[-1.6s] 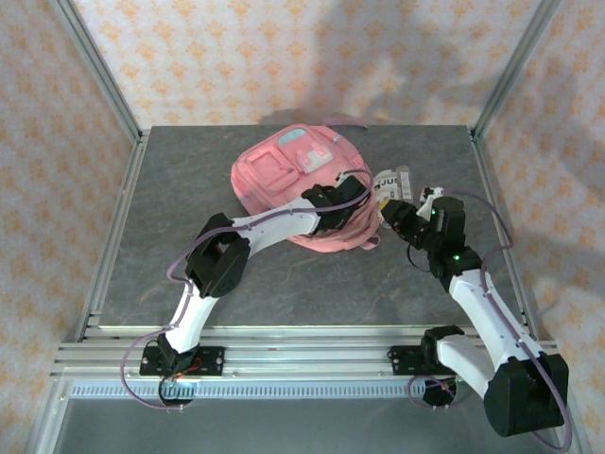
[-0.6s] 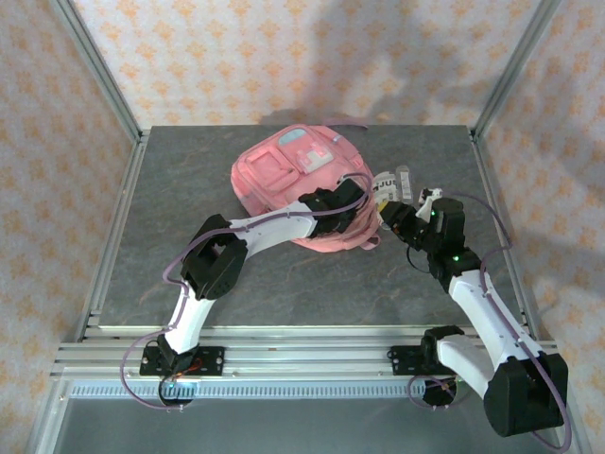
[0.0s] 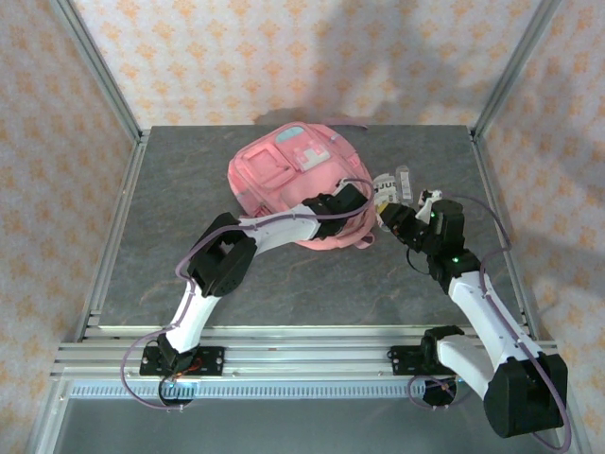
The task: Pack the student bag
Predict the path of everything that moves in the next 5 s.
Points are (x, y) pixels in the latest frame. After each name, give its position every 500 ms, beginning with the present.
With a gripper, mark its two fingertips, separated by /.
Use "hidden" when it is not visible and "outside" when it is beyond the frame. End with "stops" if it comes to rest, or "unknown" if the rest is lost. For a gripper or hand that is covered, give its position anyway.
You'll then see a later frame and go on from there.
pink backpack: (302, 185) (301, 185) (300, 185) (298, 184) (296, 180) (294, 176) stops
white packet with black lettering: (388, 201) (385, 199) (383, 196) (381, 195) (381, 200) (380, 204) (378, 206) (376, 205) stops
robot's left gripper: (326, 205)/(326, 205) (306, 157)/(306, 157) (296, 154)/(313, 160) (312, 205)/(332, 219) (314, 201)/(329, 212) (320, 202)/(320, 202) (308, 164)/(308, 164) (298, 161)/(318, 170) (306, 183)/(325, 195) (313, 186)/(332, 198) (308, 187)/(324, 199)
robot's right gripper: (382, 210)/(388, 215) (375, 213)/(380, 219) (347, 210)/(352, 216) (376, 207)/(381, 212) (376, 211)/(381, 216) (376, 211)/(381, 216) (374, 214)/(378, 220) (356, 212)/(361, 218) (369, 210)/(373, 216) stops

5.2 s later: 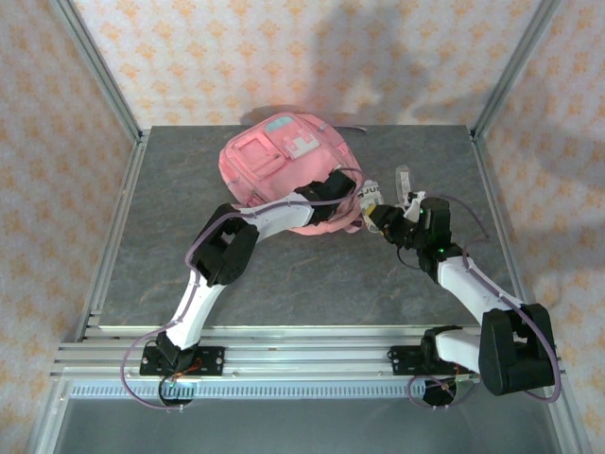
pink backpack: (292, 174) (291, 174) (292, 176) (293, 179) (294, 182) (295, 185) (301, 182) (306, 180) stops
white packet with black lettering: (373, 206) (372, 212) (346, 202) hidden hidden hidden hidden hidden hidden hidden hidden
robot's left gripper: (313, 191)/(320, 196) (313, 178)/(313, 178) (308, 164)/(308, 164) (298, 150)/(298, 150) (297, 152)/(297, 152) (303, 158)/(303, 158) (327, 170)/(327, 170) (328, 170)/(347, 170) (248, 200)/(267, 188) (263, 196)/(269, 192) (267, 193)/(267, 193)
robot's right gripper: (369, 212)/(373, 218) (369, 218)/(373, 224) (348, 214)/(353, 220) (302, 174)/(306, 180) (288, 165)/(297, 179) (302, 178)/(302, 180) (332, 203)/(339, 211) (342, 223)/(351, 229) (332, 223)/(341, 229) (332, 223)/(342, 229) (298, 220)/(311, 224)

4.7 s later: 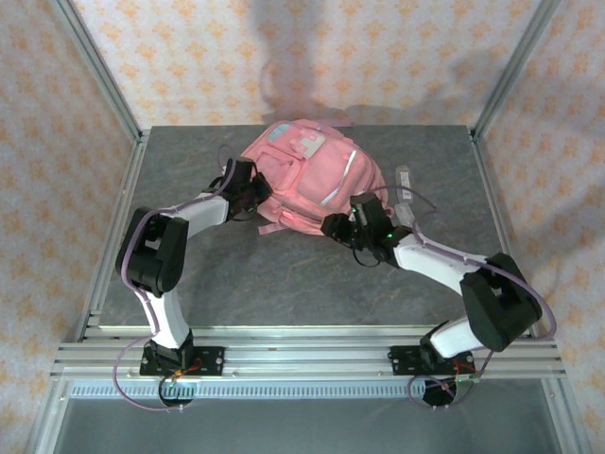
pink backpack: (310, 178) (310, 184) (310, 189) (310, 193) (310, 193) (310, 193) (310, 193) (310, 193) (310, 193) (305, 190) (296, 186)
robot's left gripper: (268, 189)/(268, 189) (269, 202)/(269, 202) (272, 209)/(272, 209) (272, 206)/(272, 206) (273, 206)/(273, 206) (273, 207)/(273, 207) (273, 207)/(273, 207) (273, 207)/(273, 207) (273, 207)/(273, 207) (265, 206)/(265, 206) (238, 182)/(248, 172)
robot's right gripper: (324, 226)/(335, 231) (284, 217)/(299, 221) (292, 223)/(299, 224) (313, 224)/(326, 226) (303, 220)/(317, 221) (309, 230)/(311, 230) (308, 235)/(311, 235) (309, 236)/(312, 236) (313, 235)/(313, 235) (338, 239)/(338, 239) (297, 245)/(297, 245)

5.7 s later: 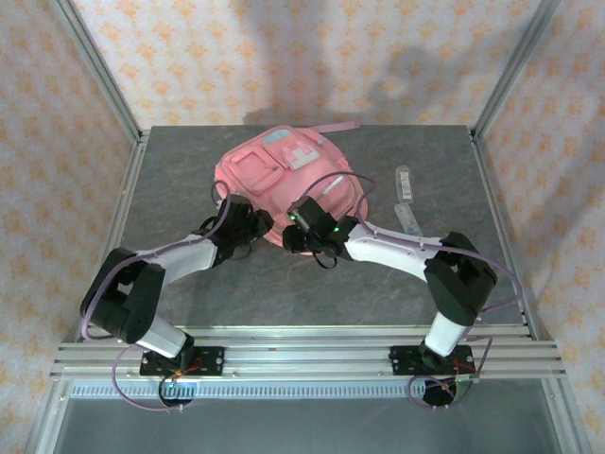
pink backpack: (291, 188) (291, 188) (291, 188) (291, 188) (300, 187) (299, 188) (299, 188) (302, 191) stops
robot's left gripper: (259, 226)/(269, 219) (267, 220)/(267, 220) (269, 219)/(269, 219) (269, 220)/(269, 220) (270, 219)/(270, 219) (260, 217)/(260, 217) (255, 215)/(255, 215) (252, 194)/(252, 194) (250, 220)/(264, 211) (279, 226)/(279, 226) (264, 216)/(264, 216)
robot's right gripper: (288, 239)/(297, 238) (287, 238)/(296, 238) (288, 243)/(290, 243) (290, 243)/(290, 243) (317, 237)/(317, 237) (301, 236)/(301, 236) (328, 242)/(328, 242) (310, 241)/(310, 241) (290, 245)/(290, 245) (291, 242)/(291, 242) (346, 230)/(346, 230)

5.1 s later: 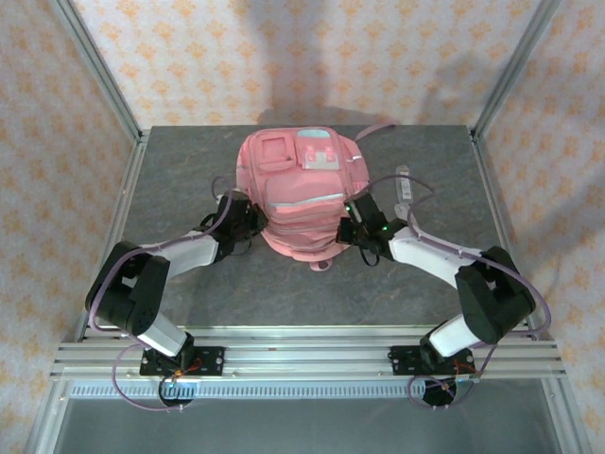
robot's left gripper: (262, 216)/(262, 216) (222, 192)/(235, 182) (247, 234)/(263, 223) (266, 223)/(266, 223) (264, 222)/(264, 222) (262, 219)/(262, 219) (246, 204)/(247, 203) (240, 214)/(253, 206) (257, 226)/(271, 220) (267, 227)/(286, 220) (272, 224)/(291, 217)
robot's right gripper: (346, 229)/(346, 229) (287, 241)/(287, 241) (278, 243)/(278, 243) (285, 241)/(285, 241) (328, 224)/(328, 224) (339, 205)/(339, 205) (326, 228)/(327, 228) (305, 201)/(318, 205) (303, 205)/(303, 205) (303, 197)/(303, 197) (301, 196)/(301, 196)

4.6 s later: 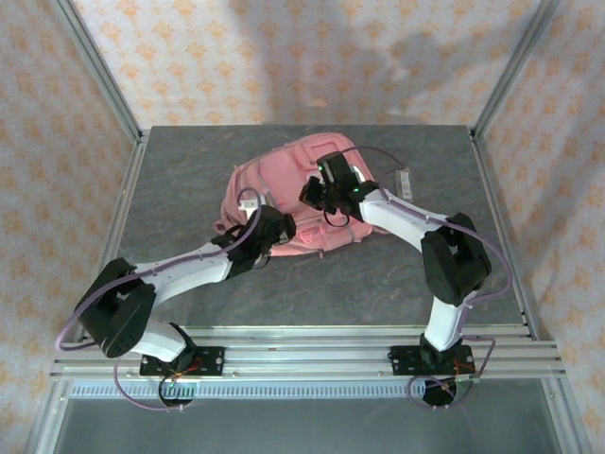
robot's left gripper: (269, 226)/(288, 220) (276, 220)/(295, 213) (282, 217)/(282, 217) (265, 223)/(277, 219) (271, 225)/(279, 223) (266, 226)/(266, 226) (256, 229)/(256, 229) (299, 231)/(299, 231) (298, 234)/(298, 234) stops
robot's right gripper: (302, 196)/(302, 196) (299, 198)/(299, 198) (299, 198)/(299, 198) (293, 204)/(293, 204) (294, 204)/(294, 204) (299, 203)/(299, 203) (295, 204)/(295, 204) (306, 176)/(315, 181) (307, 198)/(317, 205) (304, 201)/(314, 208) (297, 208)/(305, 213)

